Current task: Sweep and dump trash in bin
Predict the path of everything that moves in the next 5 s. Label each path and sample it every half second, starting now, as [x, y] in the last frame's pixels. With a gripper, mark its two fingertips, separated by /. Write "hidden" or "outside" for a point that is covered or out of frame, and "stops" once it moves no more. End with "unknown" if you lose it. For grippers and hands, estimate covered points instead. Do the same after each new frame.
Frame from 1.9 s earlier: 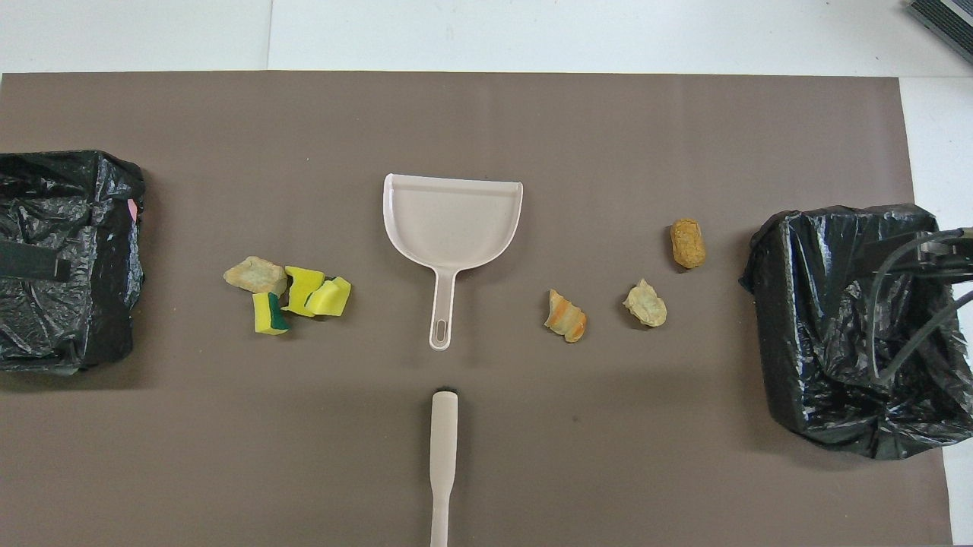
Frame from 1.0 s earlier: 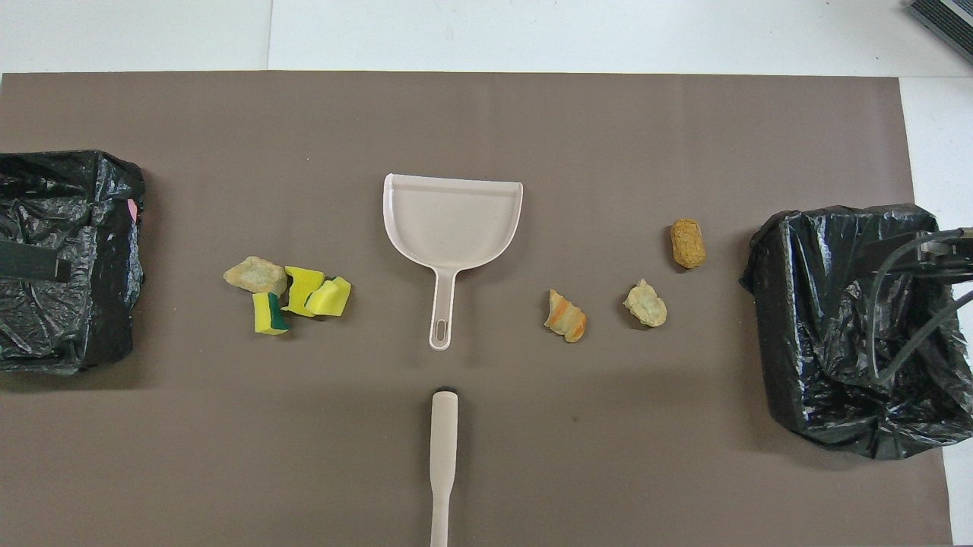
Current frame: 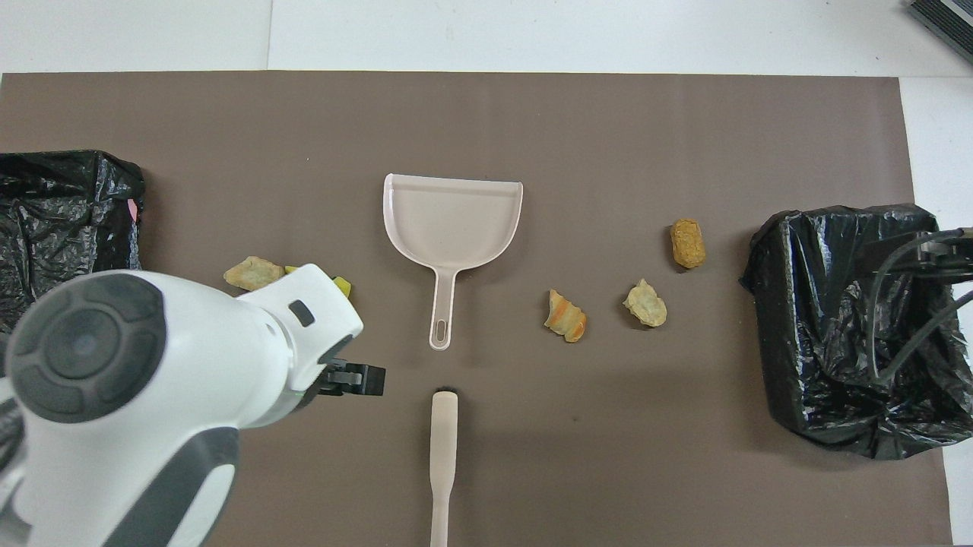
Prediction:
beige hand brush: [442, 473] [442, 473] [442, 473] [442, 473] [442, 473] [440, 476] [419, 479] [313, 449] [189, 371] [149, 314] [163, 300]
robot's left gripper: [358, 375]/[281, 368] [464, 483]/[399, 474] [466, 524]/[405, 515] [464, 525]/[405, 520] [467, 533]/[410, 528] [453, 532]/[425, 529] [436, 536]/[419, 535] [318, 536]/[298, 533] [162, 428]/[142, 426] [139, 367]/[120, 365] [144, 349]/[127, 347]
robot's right gripper: [941, 274]/[861, 268] [941, 274]/[861, 268] [941, 274]/[861, 268] [941, 274]/[861, 268] [942, 274]/[862, 268] [939, 277]/[859, 271] [860, 253]/[785, 251] [669, 240]/[604, 231] [550, 264]/[489, 254] [490, 288]/[436, 287] [465, 301]/[422, 305]

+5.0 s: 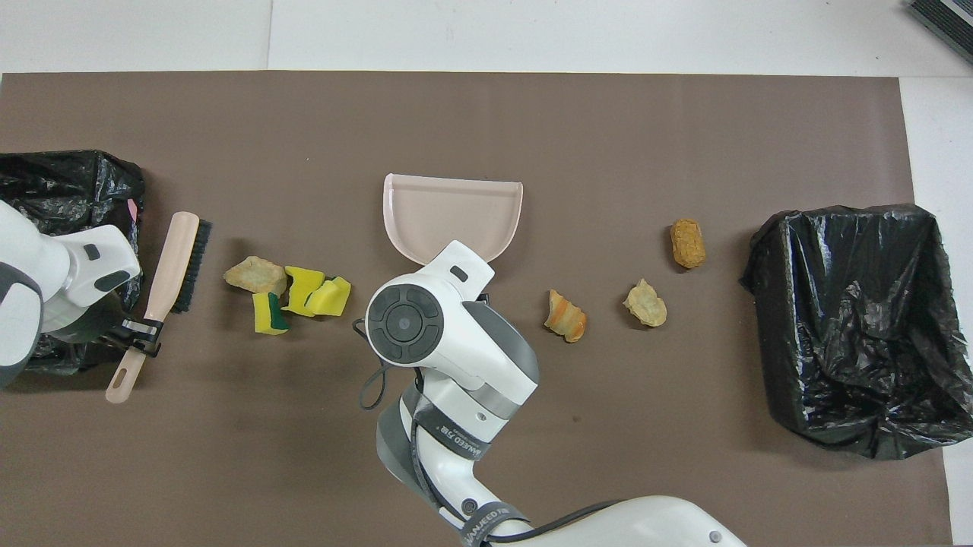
beige dustpan: [452, 234] [455, 218] [478, 204] [501, 232] [508, 262] [494, 273] [461, 271] [439, 269] [477, 245] [549, 218] [684, 212]
beige hand brush: [164, 299] [205, 309] [248, 320] [224, 302] [236, 309] [286, 330] [362, 338] [372, 342] [316, 333] [318, 346] [381, 379]
tan bread chunk: [255, 275] [274, 277] [301, 281] [313, 283] [313, 283] [325, 285] [391, 270] [407, 266] [442, 239] [511, 211] [638, 211]
yellow-green sponge piece: [269, 313] [278, 314] [305, 316] [321, 318] [321, 318] [334, 318] [398, 300] [417, 299] [453, 276] [522, 250] [655, 248]
notched yellow sponge piece: [303, 289] [315, 289] [340, 288] [353, 287] [353, 287] [363, 284] [424, 263] [439, 258] [477, 234] [550, 206] [679, 201]
yellow sponge piece: [330, 296] [339, 301] [362, 300] [375, 296] [375, 296] [387, 293] [449, 267] [466, 262] [503, 241] [577, 217] [712, 209]
robot's left gripper: [150, 348]/[133, 346] [193, 350]/[177, 348] [249, 370]/[233, 369] [229, 340]/[212, 341] [241, 352]/[225, 356] [296, 372]/[280, 374] [377, 380]/[361, 383] [391, 384]/[375, 387] [312, 373]/[294, 378] [328, 396]/[308, 398] [419, 429]/[402, 432]
robot's right gripper: [464, 301]/[422, 305] [461, 288]/[441, 290] [511, 263]/[491, 271] [570, 248]/[560, 266] [582, 245]/[584, 265] [566, 245]/[569, 265] [534, 250]/[536, 269] [514, 254]/[515, 273] [536, 244]/[536, 263] [637, 219]/[635, 240] [788, 193]/[786, 216]

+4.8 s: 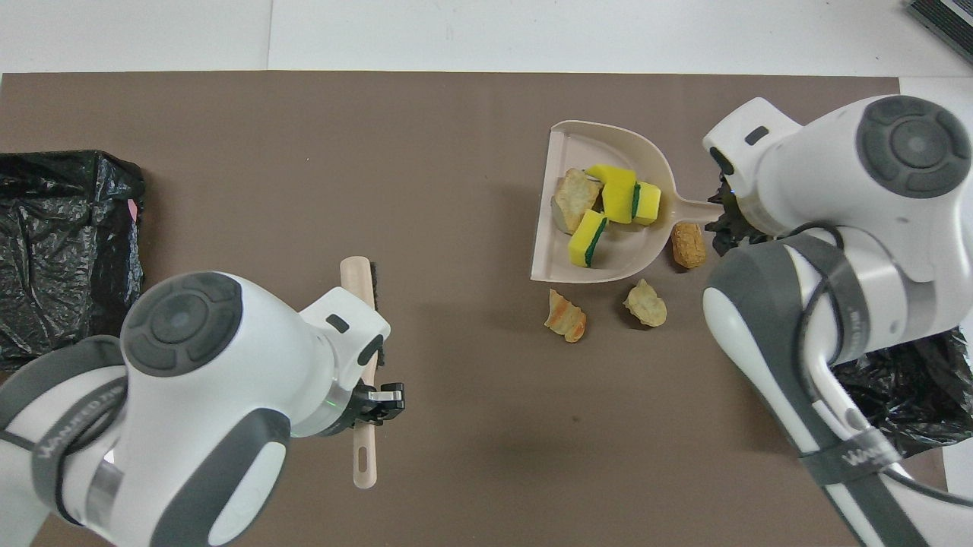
beige dustpan: [617, 204] [756, 222] [886, 260] [950, 305] [954, 313] [971, 312] [867, 279] [718, 224] [610, 178] [528, 157] [477, 176]
beige hand brush: [360, 365] [403, 393] [427, 409] stops
tan bread chunk: [575, 199] [707, 223] [832, 262] [874, 302] [825, 300] [810, 287] hidden [810, 287] hidden [810, 287] [810, 287]
yellow-green sponge piece: [587, 239] [728, 259] [861, 295] [906, 336] [845, 343] [816, 343] [816, 343] hidden [816, 343] stops
notched yellow sponge piece: [616, 193] [748, 209] [874, 242] [916, 281] [865, 289] [855, 290] hidden hidden [856, 290] stops
yellow sponge piece: [646, 202] [783, 215] [908, 246] [948, 283] [900, 290] [889, 293] hidden hidden [892, 293] stops
robot's left gripper: [378, 414]/[358, 417] [441, 446]/[425, 449] [441, 451]/[425, 453] [445, 450]/[429, 451] [455, 445]/[418, 448] [414, 378]/[352, 391] [295, 336]/[233, 343] [196, 327]/[128, 327] [143, 282]/[65, 279] [135, 272]/[56, 268] [134, 276]/[55, 271]
robot's right gripper: [719, 201]/[717, 224] [858, 199]/[857, 222] outside outside outside outside outside [809, 239]/[801, 262] [681, 228]/[663, 244] [567, 231]/[547, 237] [482, 230]/[462, 233]

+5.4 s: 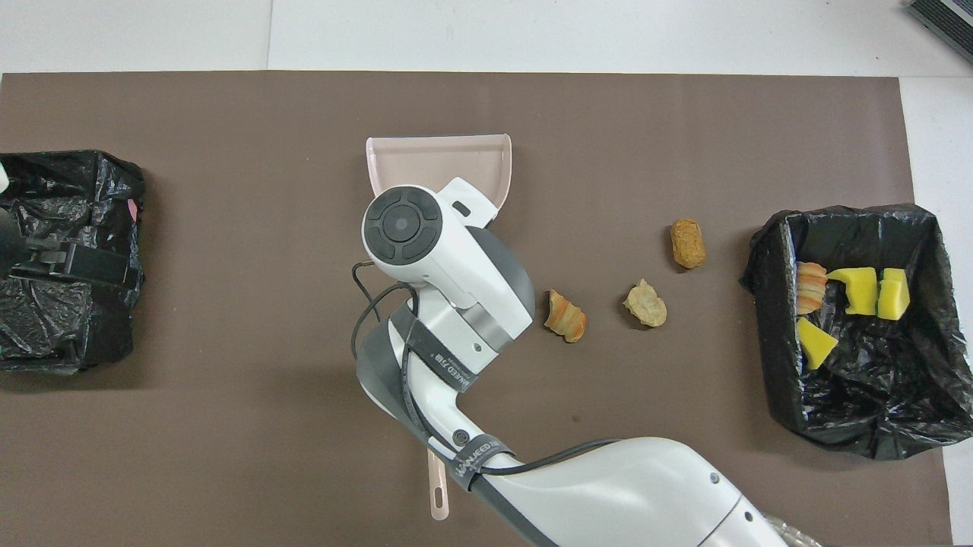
beige dustpan: [441, 199] [433, 205] [433, 211] [433, 211] [433, 211] [433, 211] [433, 211] [433, 210] [419, 188] [347, 145] [285, 185]
beige hand brush: [432, 415] [432, 415] [432, 415] [432, 415] hidden [432, 415] [432, 415] [432, 415] [432, 415] [432, 415] [449, 405]
robot's left gripper: [127, 277]/[49, 272] [125, 275]/[47, 270] [126, 269]/[46, 264] [174, 199]/[97, 206] [287, 163]/[219, 180] [414, 194]/[354, 204] [456, 252]/[400, 254] [452, 276]/[407, 277] [421, 257]/[401, 256] [301, 225]/[281, 215] [202, 246]/[190, 228]
robot's right gripper: [456, 267]/[436, 269] [445, 273]/[426, 274] [446, 272]/[421, 273] [467, 286]/[406, 285] [477, 369]/[414, 366] [485, 454]/[422, 454] [481, 474]/[428, 475] [467, 470]/[423, 473] [458, 467]/[423, 470] [453, 465]/[428, 468] [451, 463]/[435, 465]

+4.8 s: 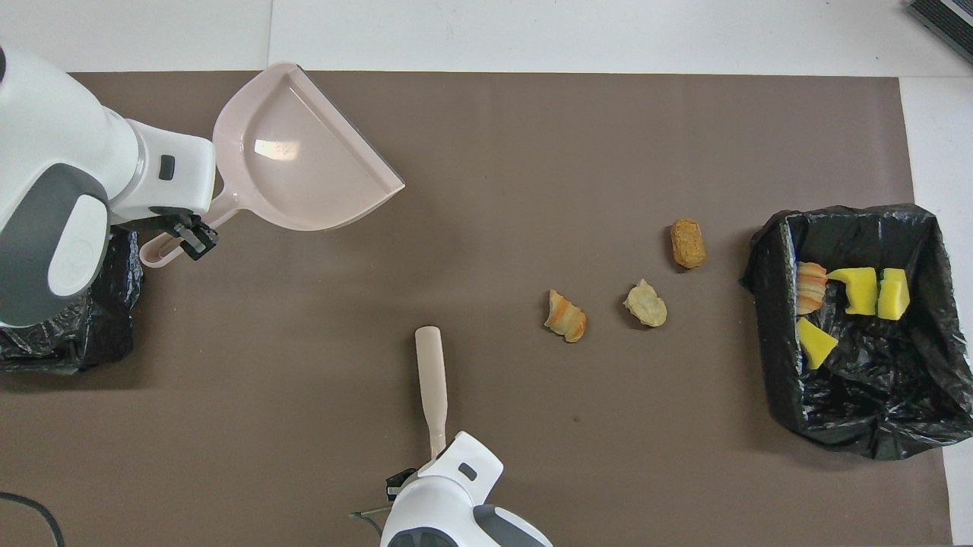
beige dustpan: [284, 167] [286, 221] [295, 265] [335, 288] [343, 303] [349, 326] [377, 335] [389, 339] stops
beige hand brush: [435, 415] [475, 385] [604, 335] [701, 283] [706, 291] [643, 306] [572, 320] [505, 333] [462, 324] [500, 310] [623, 329]
orange-striped croissant piece: [566, 316] [566, 316] [566, 316] [566, 316] [566, 316] [558, 318] [526, 328] [490, 337] [474, 340] stops
pale bread piece: [645, 304] [645, 304] [645, 304] [645, 304] [643, 305] [637, 307] hidden hidden hidden hidden [608, 322]
brown nugget: [687, 243] [687, 243] [687, 243] [687, 243] [674, 254] [614, 269] [543, 284] [478, 300] [435, 299] [421, 289] [421, 289]
robot's left gripper: [207, 234]/[191, 217] [192, 269]/[182, 249] [197, 309]/[189, 289] [250, 330]/[243, 311] [262, 342]/[253, 324] [270, 372]/[263, 353] [299, 366]/[295, 346] [307, 370]/[302, 351] stops
robot's right gripper: [449, 465]/[431, 467] [484, 434]/[468, 434] [609, 381]/[591, 379] [718, 320]/[700, 321] [728, 330]/[711, 331] [653, 352]/[637, 353] [587, 367]/[572, 369] [510, 389]/[495, 391] [460, 381]/[445, 380] [501, 366]/[485, 364] [647, 374]/[629, 374]

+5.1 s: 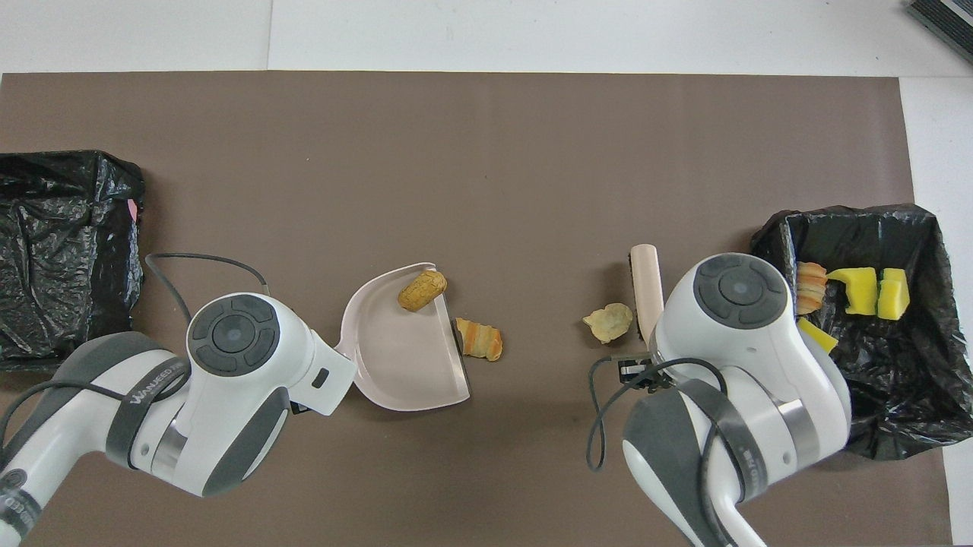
beige dustpan: [389, 342] [391, 343] [391, 343] [391, 343] [391, 341] [374, 319] [293, 285] [163, 275] [12, 302] [0, 311] hidden
beige hand brush: [654, 334] [649, 364] [571, 356] [483, 345] [443, 318] [506, 313] [492, 340] [456, 400] [442, 443] [439, 453] [438, 457]
orange-striped croissant piece: [479, 339] [479, 339] [464, 339] [435, 339] [392, 329] [369, 308] [289, 275] hidden hidden hidden hidden
pale bread piece: [608, 322] [607, 322] [538, 328] [462, 329] [420, 316] [399, 286] [316, 244] [177, 226] [13, 239] [19, 242] [53, 234]
brown nugget: [421, 289] [423, 289] [423, 289] [421, 290] [409, 283] [379, 256] [288, 219] hidden hidden hidden hidden
robot's left gripper: [308, 373]/[303, 354] [310, 374]/[305, 355] [310, 375]/[306, 356] [311, 377]/[307, 358] [317, 379]/[312, 361] [298, 369]/[290, 351] [213, 354]/[200, 337] [80, 337]/[62, 325] outside outside outside
robot's right gripper: [669, 384]/[651, 384] [663, 414]/[647, 414] [585, 409]/[569, 410] [486, 394]/[470, 394] [440, 373]/[424, 370] [521, 364]/[504, 362] [503, 392]/[486, 392] [450, 475]/[432, 475] [449, 503]/[432, 503] [452, 512]/[433, 513] [481, 497]/[419, 500]

